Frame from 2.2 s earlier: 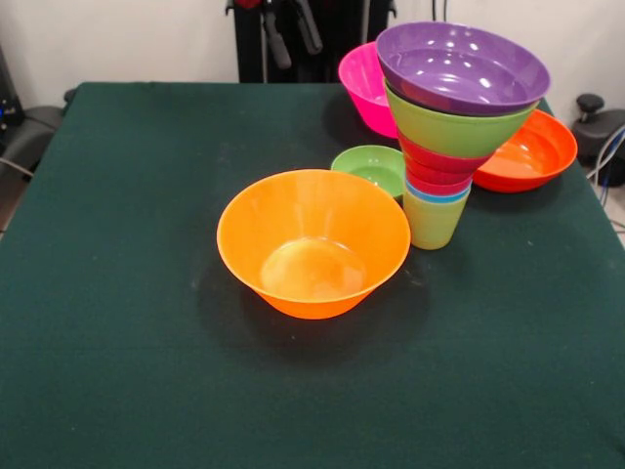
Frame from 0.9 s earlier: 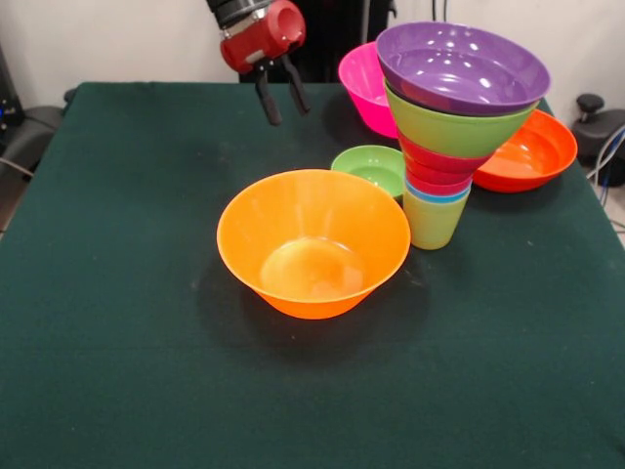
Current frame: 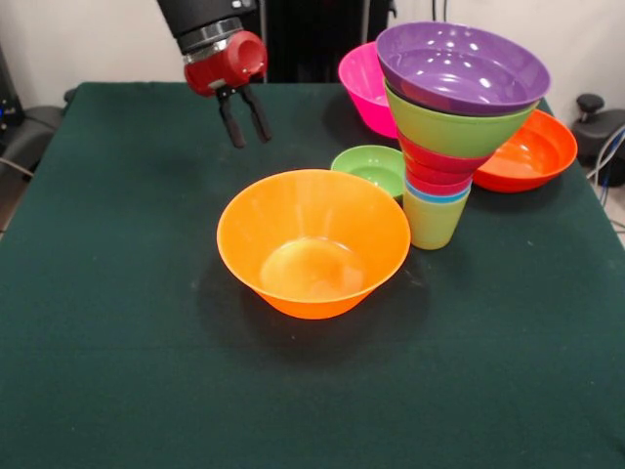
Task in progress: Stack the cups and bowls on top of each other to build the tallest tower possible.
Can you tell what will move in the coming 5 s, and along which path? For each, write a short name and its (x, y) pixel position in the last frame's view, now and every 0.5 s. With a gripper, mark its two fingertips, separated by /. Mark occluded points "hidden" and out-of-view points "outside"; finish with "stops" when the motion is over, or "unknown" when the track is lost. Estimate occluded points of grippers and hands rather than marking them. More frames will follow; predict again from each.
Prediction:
gripper: (261, 139)/(242, 143) (237, 150)/(218, 153) (209, 173)/(191, 175) (195, 182)/(177, 182) (197, 175)/(177, 175) (190, 175)/(169, 174) (186, 184)/(164, 183) (203, 196)/(179, 195) (217, 198)/(192, 197) (209, 194)/(184, 193) (223, 199)/(196, 199)

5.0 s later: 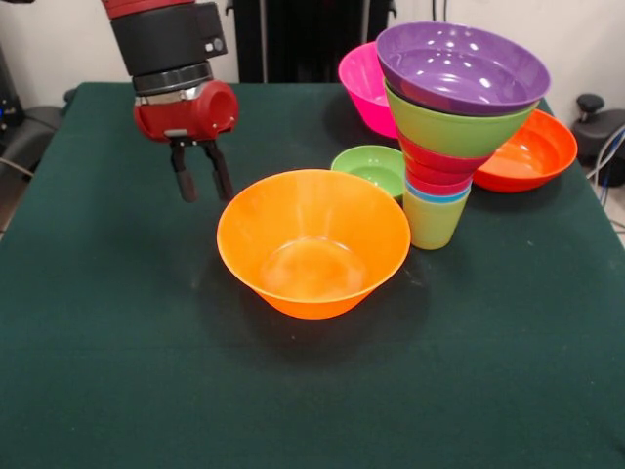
large orange bowl: (313, 242) (313, 242) (311, 241) (289, 235) (270, 228) (274, 228) (283, 228) stops
gripper: (221, 199)/(194, 199) (248, 205)/(220, 205) (265, 211)/(236, 211) (261, 218)/(234, 217) (250, 220)/(224, 218) (238, 218)/(213, 215) (226, 215)/(201, 212) stops

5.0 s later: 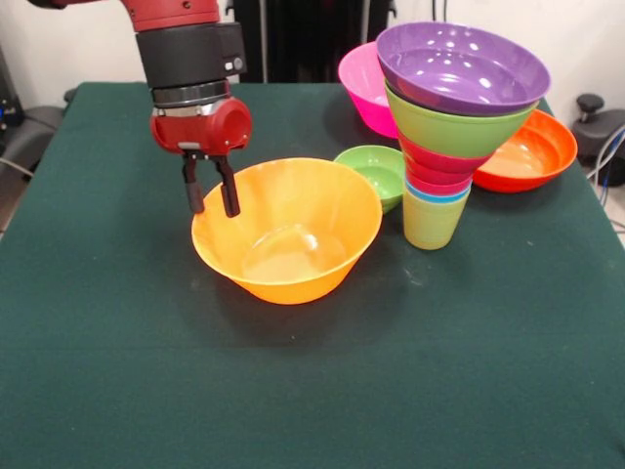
large orange bowl: (287, 230) (282, 233) (282, 233) (282, 231) (275, 225) (257, 224) (258, 226) (267, 234) (279, 246) stops
gripper: (227, 213)/(201, 210) (213, 206)/(188, 203) (204, 204)/(179, 201) (216, 210)/(192, 206) (212, 217)/(189, 213) (213, 220)/(192, 215) (216, 220)/(194, 215) (214, 219)/(192, 215) (203, 216)/(181, 211) (209, 218)/(187, 213) (236, 223)/(213, 219)

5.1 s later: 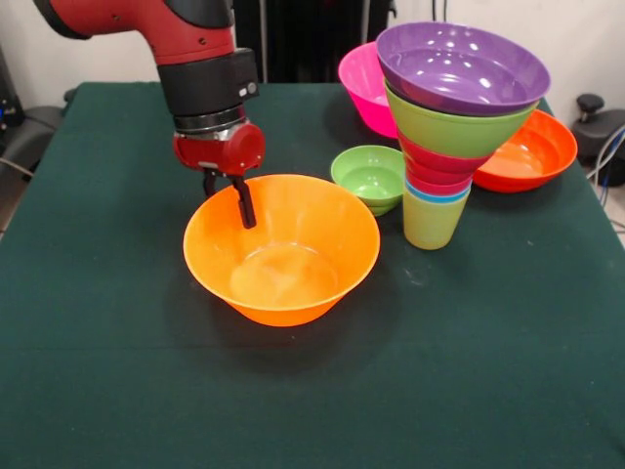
large orange bowl: (281, 248) (281, 248) (281, 248) (278, 245) (275, 243) (246, 220) (169, 176) (156, 130) (179, 75) (186, 22) (203, 4)
gripper: (244, 225)/(221, 220) (251, 226)/(228, 222) (248, 226)/(226, 222) (245, 226)/(224, 221) (229, 222)/(229, 222) (181, 205)/(181, 205) (115, 164)/(115, 164) (95, 112)/(95, 112) (105, 58)/(105, 58) (107, 7)/(107, 7) outside

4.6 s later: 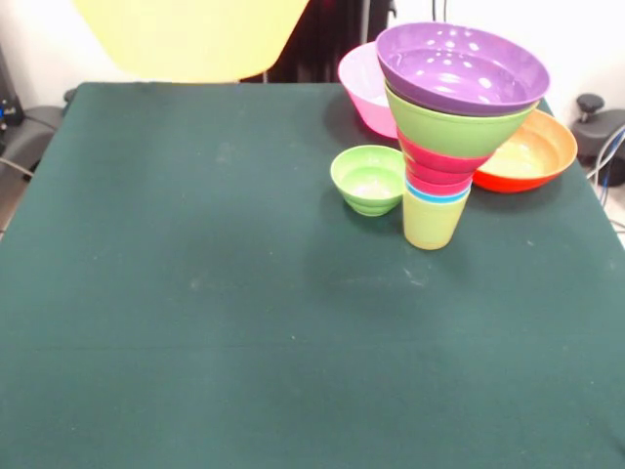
large orange bowl: (187, 12) (207, 2) (250, 2) (320, 2) (385, 2) (413, 10) (436, 22) (449, 29) (458, 27) (461, 26) (454, 29)

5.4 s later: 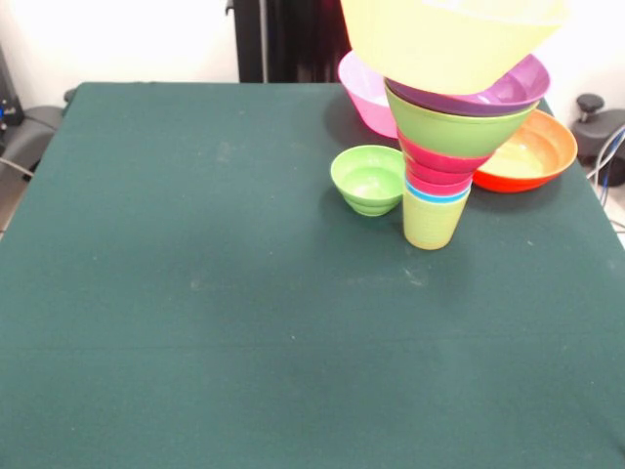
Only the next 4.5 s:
large orange bowl: (448, 30) (449, 31) (450, 29) (453, 26) (461, 26) (475, 24) (486, 22) (494, 20) stops

